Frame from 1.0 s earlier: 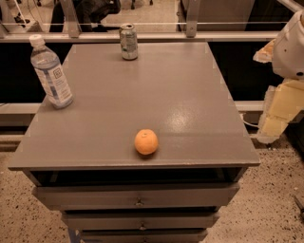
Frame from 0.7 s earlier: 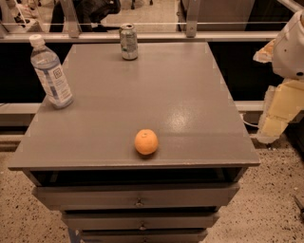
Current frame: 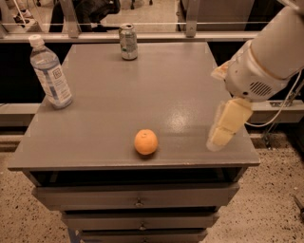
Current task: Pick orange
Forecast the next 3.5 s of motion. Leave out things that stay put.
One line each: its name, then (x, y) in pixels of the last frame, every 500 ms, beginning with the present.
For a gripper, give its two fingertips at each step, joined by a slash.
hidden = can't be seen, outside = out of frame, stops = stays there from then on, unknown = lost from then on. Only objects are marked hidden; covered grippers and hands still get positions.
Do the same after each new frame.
orange: (146, 142) (146, 142) (146, 142) (146, 142) (146, 141) (148, 135) (161, 116) (171, 99)
robot gripper: (213, 148)/(213, 74) (181, 153)/(188, 86) (158, 162)/(168, 96) (149, 164)/(160, 107) (143, 155)/(151, 123) (145, 148)/(150, 126) (157, 128)/(163, 107) (167, 111)/(174, 90)

